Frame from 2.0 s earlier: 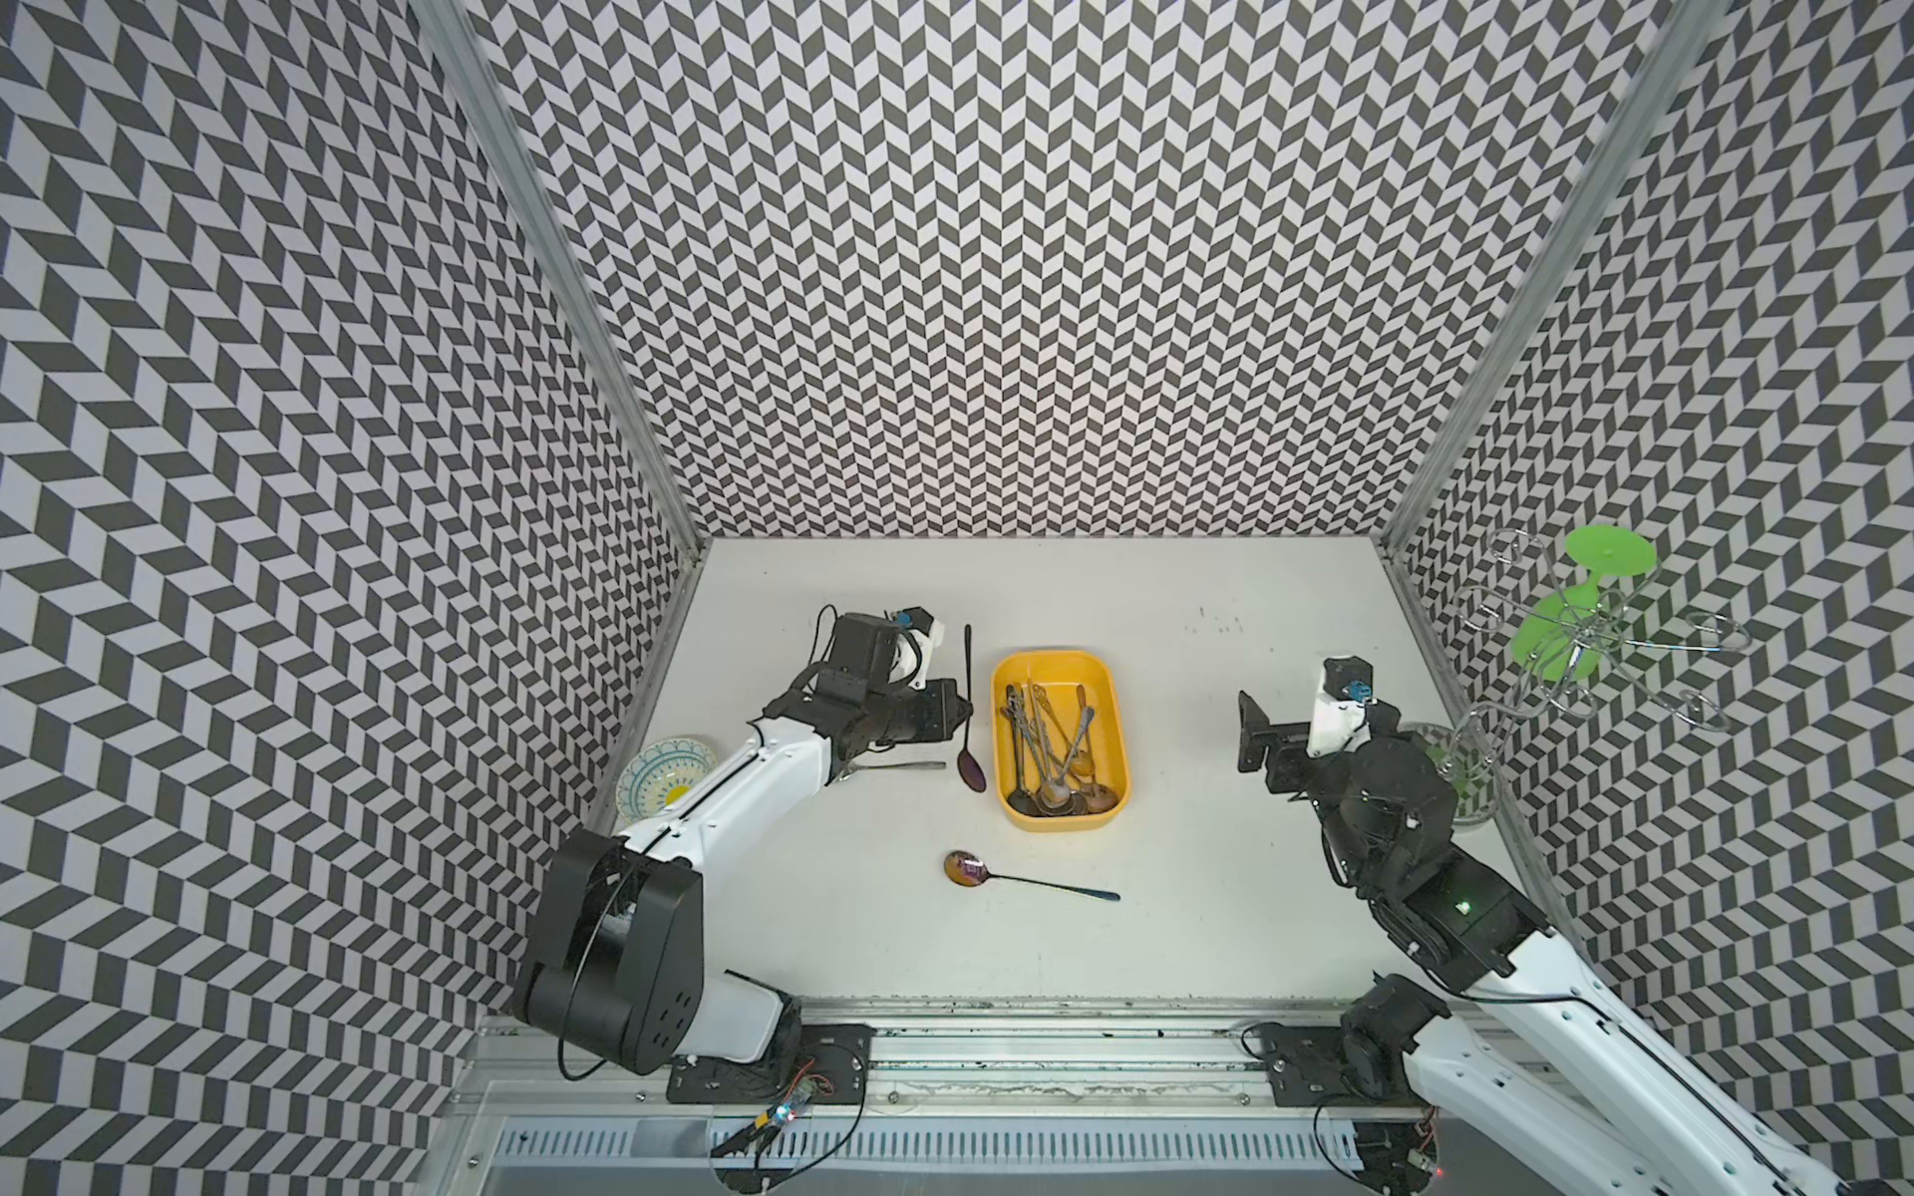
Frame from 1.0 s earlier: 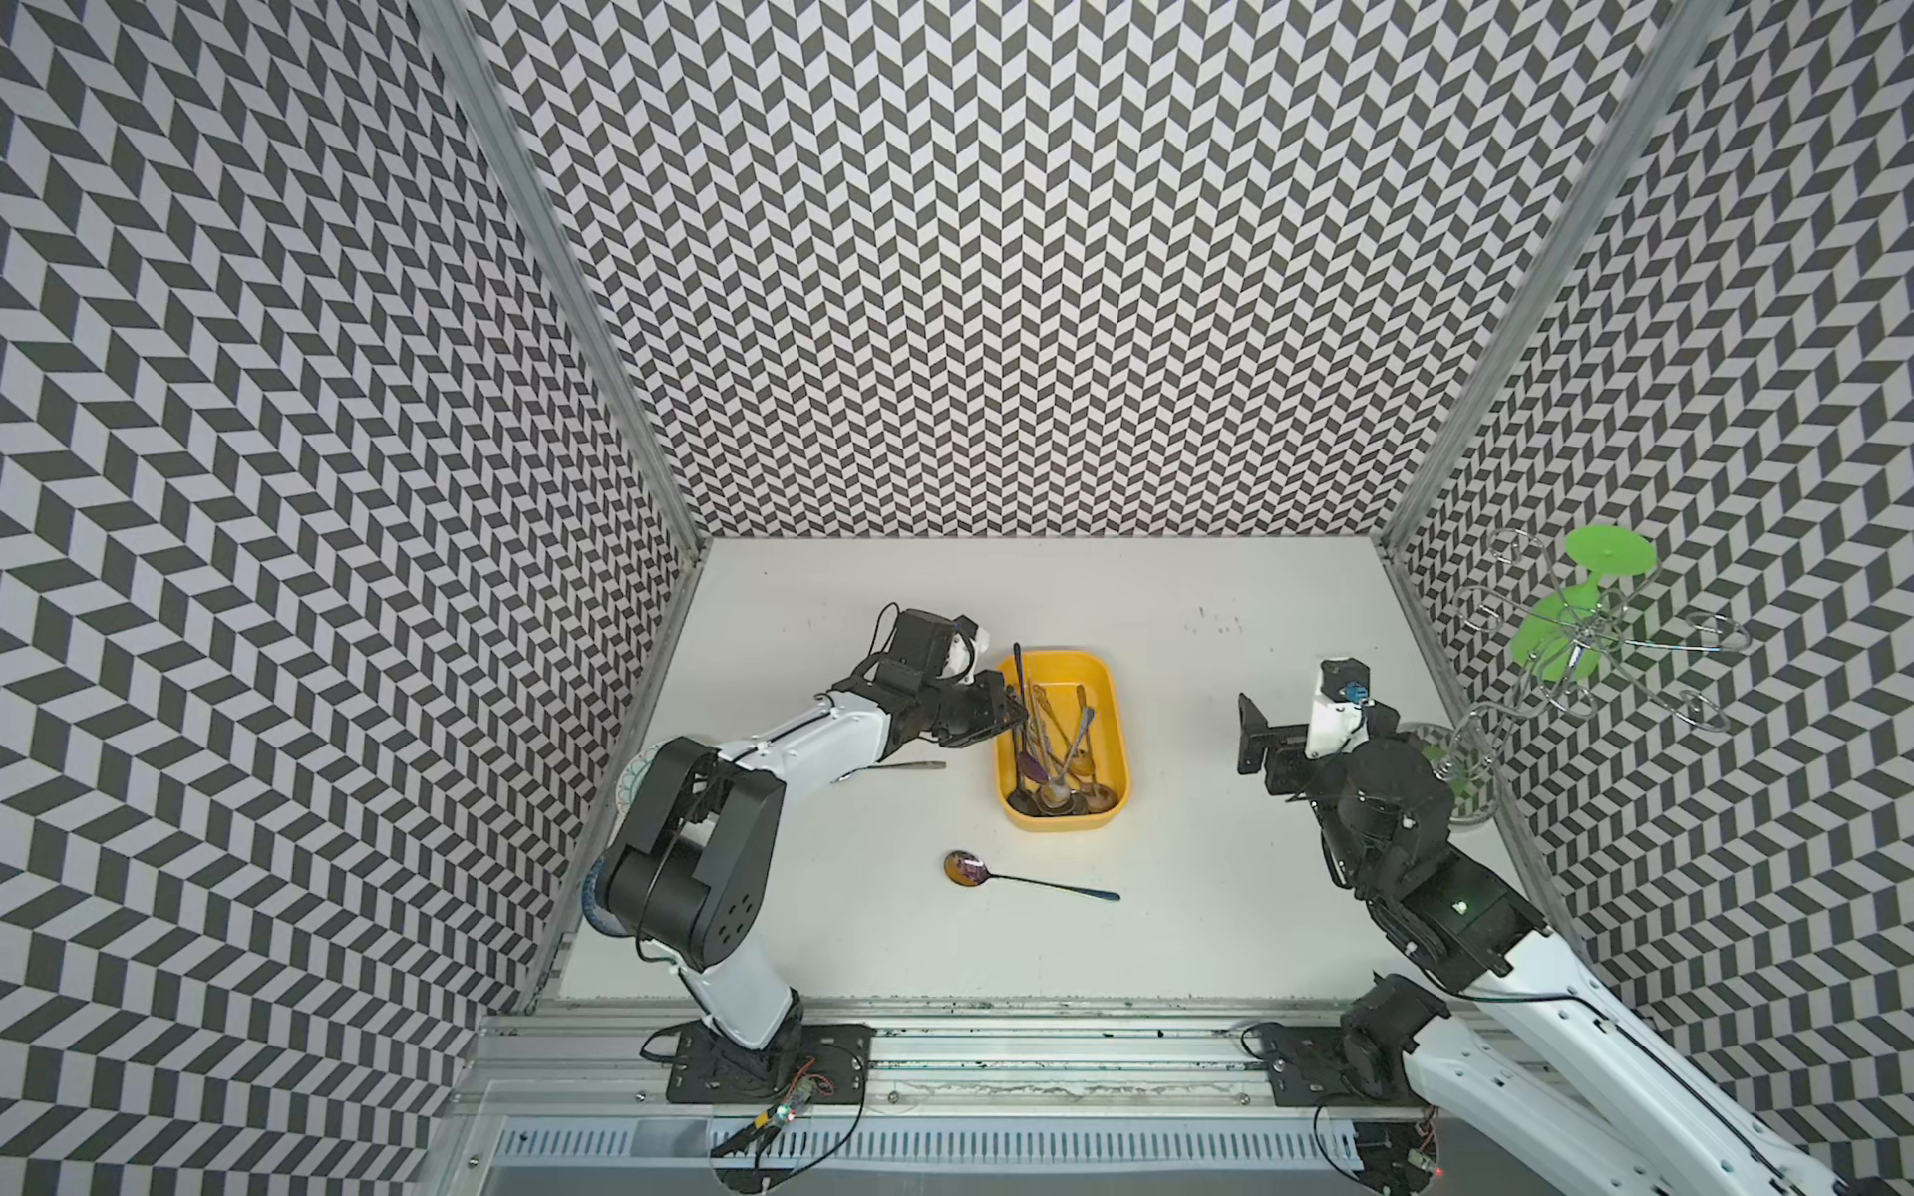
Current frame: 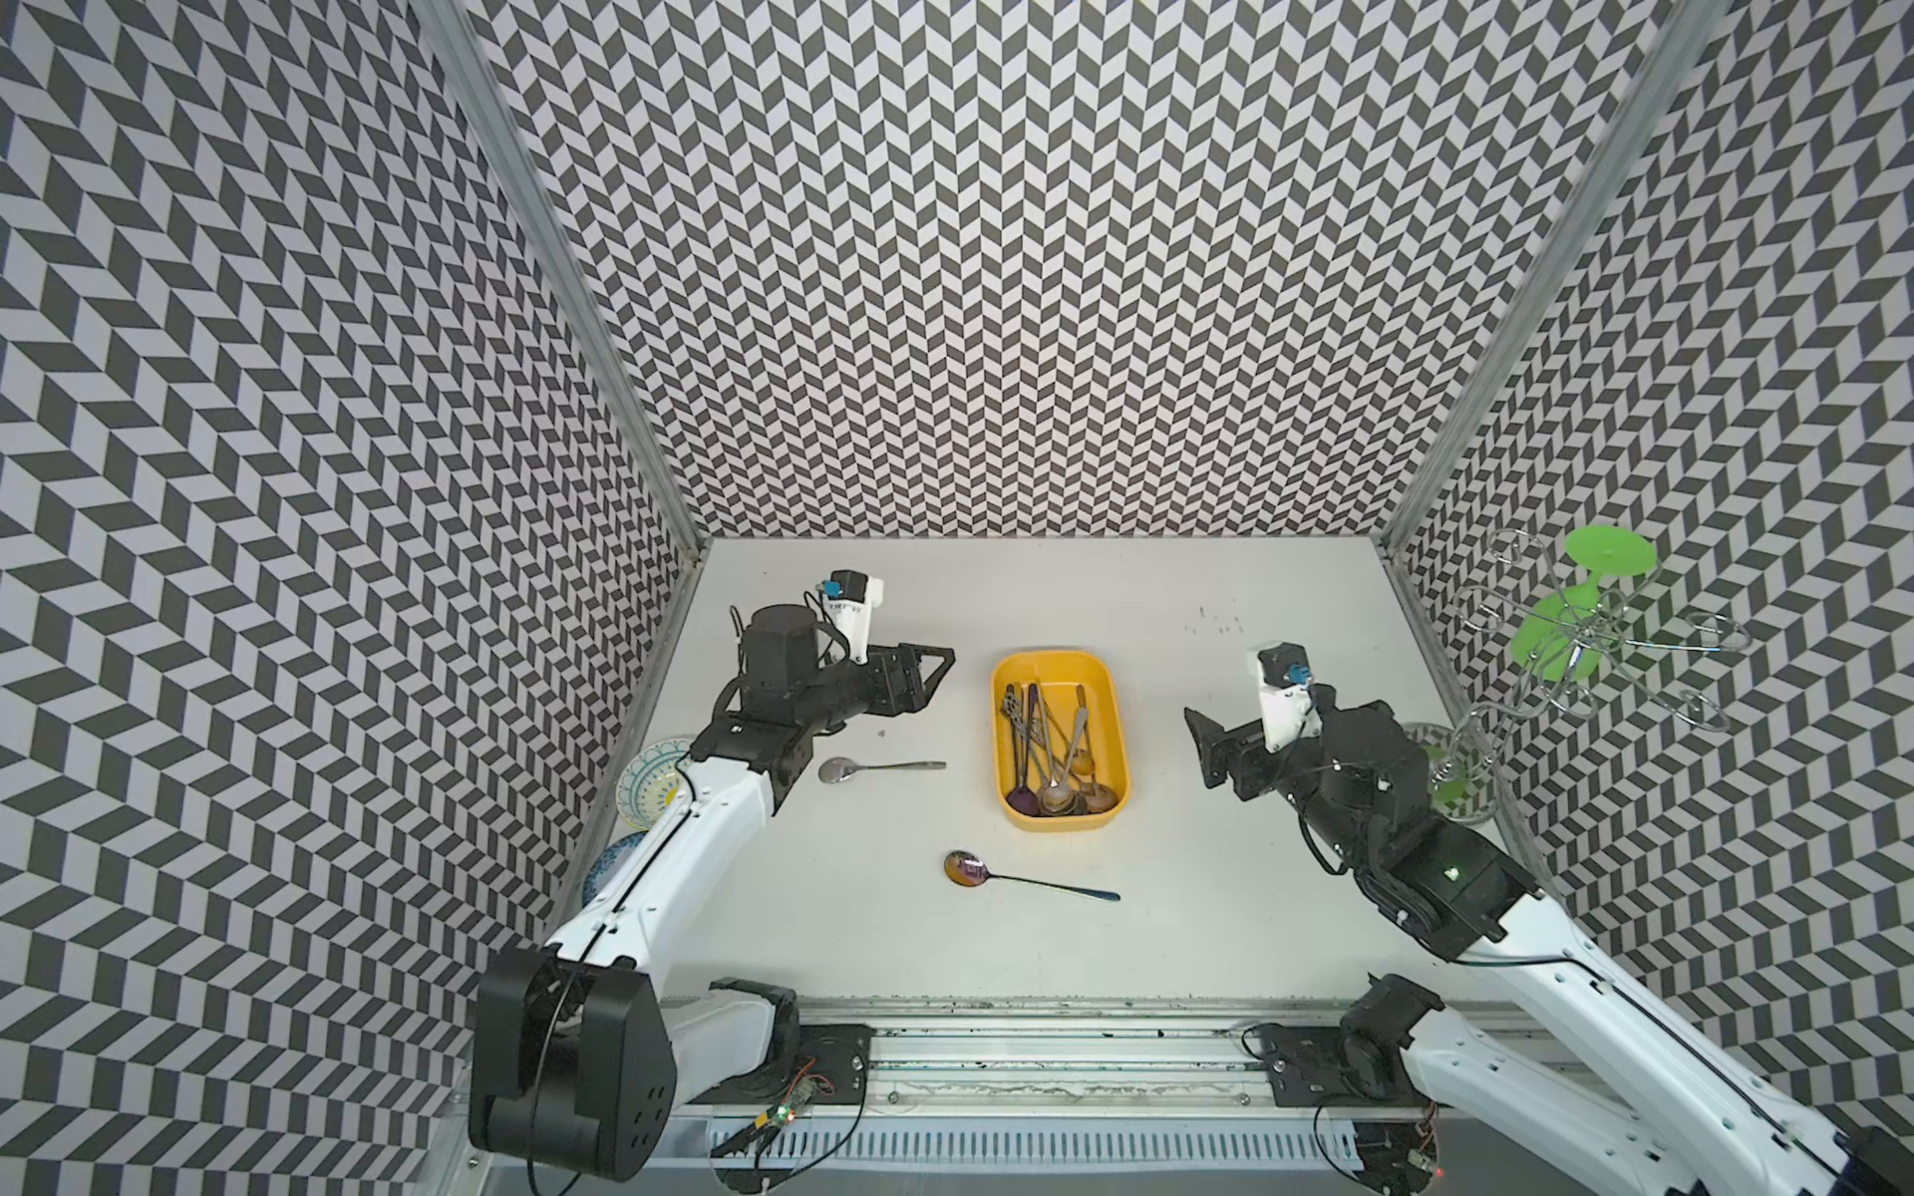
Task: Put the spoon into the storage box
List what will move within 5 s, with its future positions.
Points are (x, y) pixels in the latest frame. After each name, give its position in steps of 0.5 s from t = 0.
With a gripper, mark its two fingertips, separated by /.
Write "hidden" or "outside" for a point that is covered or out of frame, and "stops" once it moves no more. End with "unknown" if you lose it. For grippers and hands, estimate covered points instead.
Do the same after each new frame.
iridescent spoon with blue handle: (1017, 879) (1017, 879) (1017, 879) (1017, 879) (1013, 882) (1008, 886) (1025, 848) (1063, 694) (1040, 603) (1036, 596) (1053, 608)
robot's left gripper: (909, 653)/(953, 656) (920, 708)/(963, 742) (945, 782)/(975, 818) (941, 853)/(962, 882) (959, 859)/(967, 871) (951, 877)/(952, 878) (963, 829)/(963, 830) (1001, 706)/(1001, 707) (995, 640)/(995, 640) (1000, 651)/(1000, 651) (1009, 662)/(1009, 662)
robot's right gripper: (1186, 712)/(1263, 682) (1161, 741)/(1231, 695) (1187, 742)/(1266, 700) (1200, 736)/(1283, 697) (1204, 733)/(1289, 695) (1206, 732)/(1291, 695) (1201, 726)/(1286, 691) (1188, 680)/(1273, 657) (1133, 658)/(1196, 648) (1048, 611)/(1088, 603) (1055, 598)/(1056, 598)

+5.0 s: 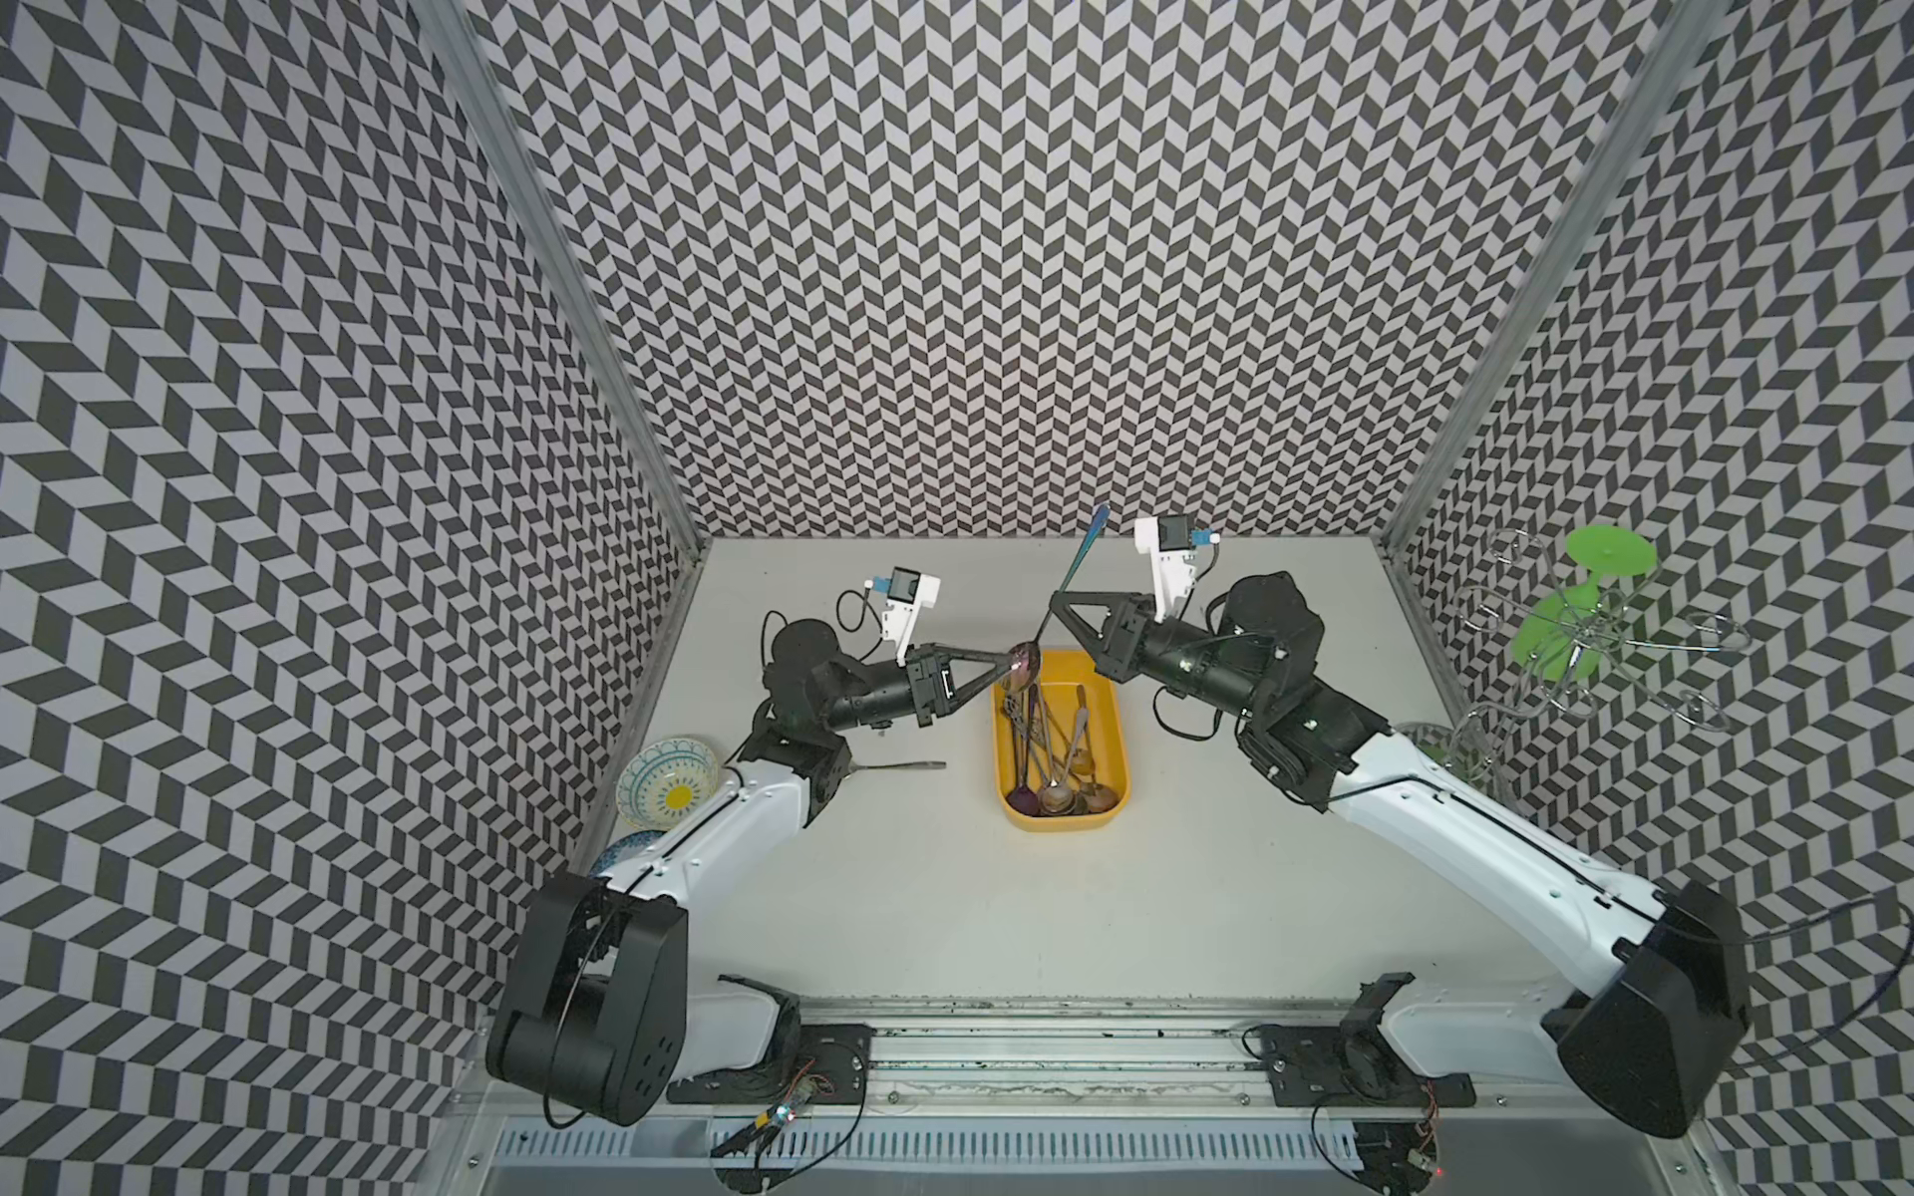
iridescent spoon with blue handle: (1053, 607) (1056, 616) (1062, 622) (1067, 659) (1070, 712) (1068, 739) (1064, 757) stops
robot's left gripper: (1009, 662)/(1009, 662) (1012, 671)/(1012, 672) (1017, 679)/(1017, 679) (1007, 679)/(1018, 691) (926, 682)/(959, 732) (865, 712)/(884, 761) (867, 725)/(872, 762) (877, 739)/(875, 775) (879, 757)/(877, 782) (877, 774)/(877, 775) (893, 764)/(893, 766)
robot's right gripper: (1054, 598)/(1055, 598) (1058, 607)/(1059, 607) (1051, 606)/(1066, 602) (1069, 604)/(1070, 604) (1063, 690)/(1065, 689) (1061, 714)/(1064, 713) (1055, 715)/(1075, 712) (1101, 672)/(1134, 664) (1196, 696)/(1258, 684) (1220, 708)/(1307, 692) (1240, 695)/(1331, 686)

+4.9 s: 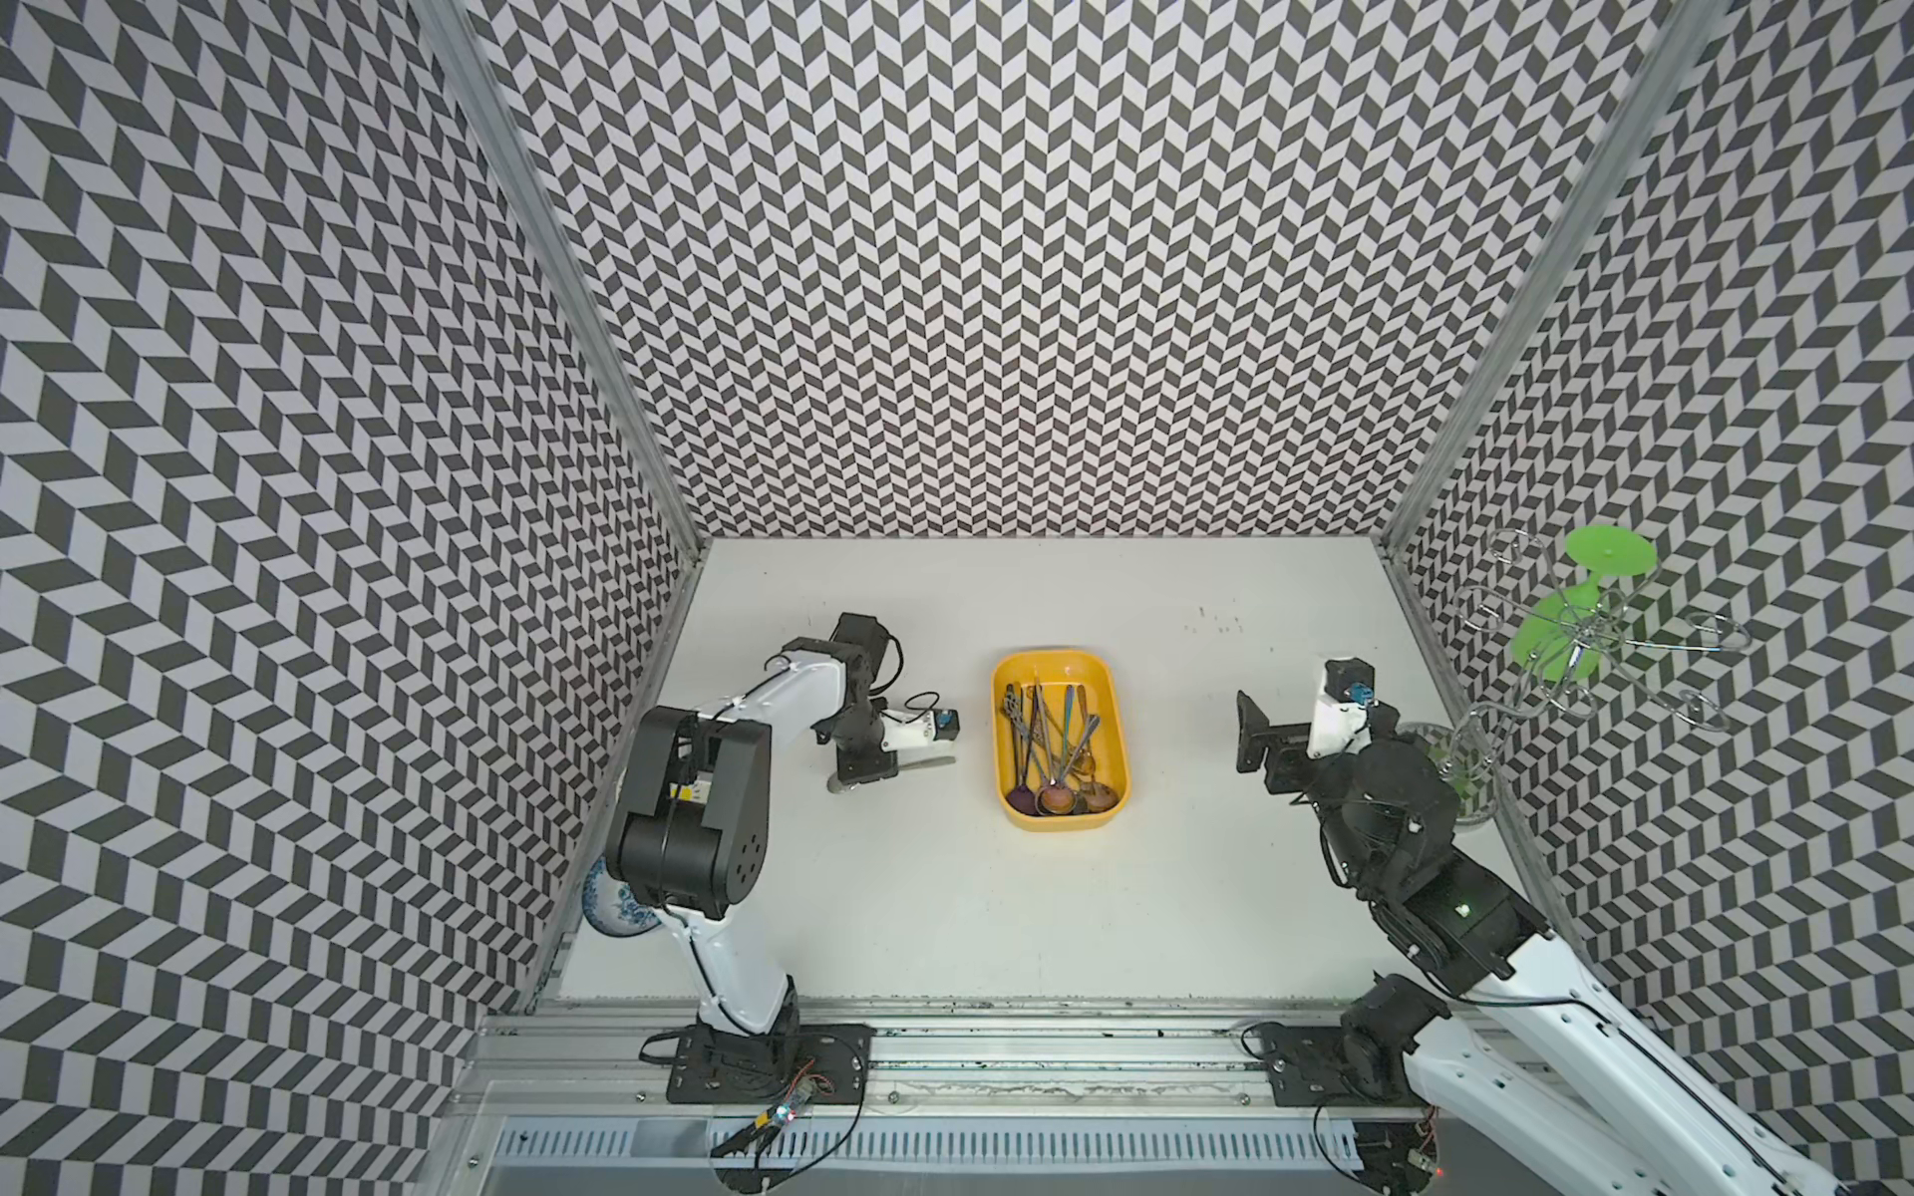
silver spoon: (882, 771) (977, 718) (1026, 726) (1037, 747) stops
robot's left gripper: (887, 772)/(888, 773) (972, 687)/(973, 688) (1033, 727)/(1034, 727) (1048, 725)/(1050, 725) (1006, 681)/(1038, 675) (887, 633)/(948, 650) (821, 677)/(889, 699) (783, 696)/(856, 705) (759, 685)/(833, 681) stops
robot's right gripper: (1240, 695)/(1331, 686) (1241, 695)/(1332, 687) (1239, 696)/(1330, 687) (1234, 700)/(1324, 690) (1229, 711)/(1318, 701) (1253, 709)/(1343, 717) (1266, 704)/(1352, 718) (1252, 697)/(1334, 703) (1249, 681)/(1330, 686) stops

